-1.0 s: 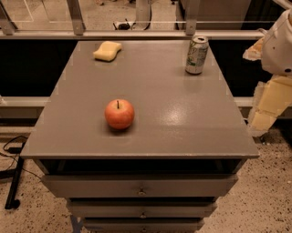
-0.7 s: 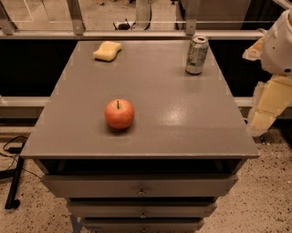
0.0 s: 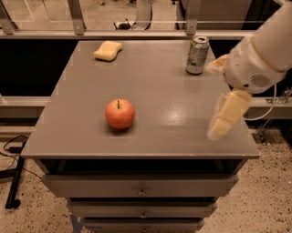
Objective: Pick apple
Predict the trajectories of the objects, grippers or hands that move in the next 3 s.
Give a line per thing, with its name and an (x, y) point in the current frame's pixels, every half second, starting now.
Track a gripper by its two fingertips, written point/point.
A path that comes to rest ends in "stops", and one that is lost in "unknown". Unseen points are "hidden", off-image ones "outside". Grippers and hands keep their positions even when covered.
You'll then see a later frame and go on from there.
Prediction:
red apple: (120, 114) (120, 114) (120, 114) (120, 114) (120, 114) (120, 113) (123, 107)
robot gripper: (207, 68)/(212, 137) (177, 75)/(181, 138) (147, 82)/(150, 138) (125, 88)/(126, 139) (117, 93)/(116, 138) (116, 96)/(113, 123) (119, 90)/(116, 116)

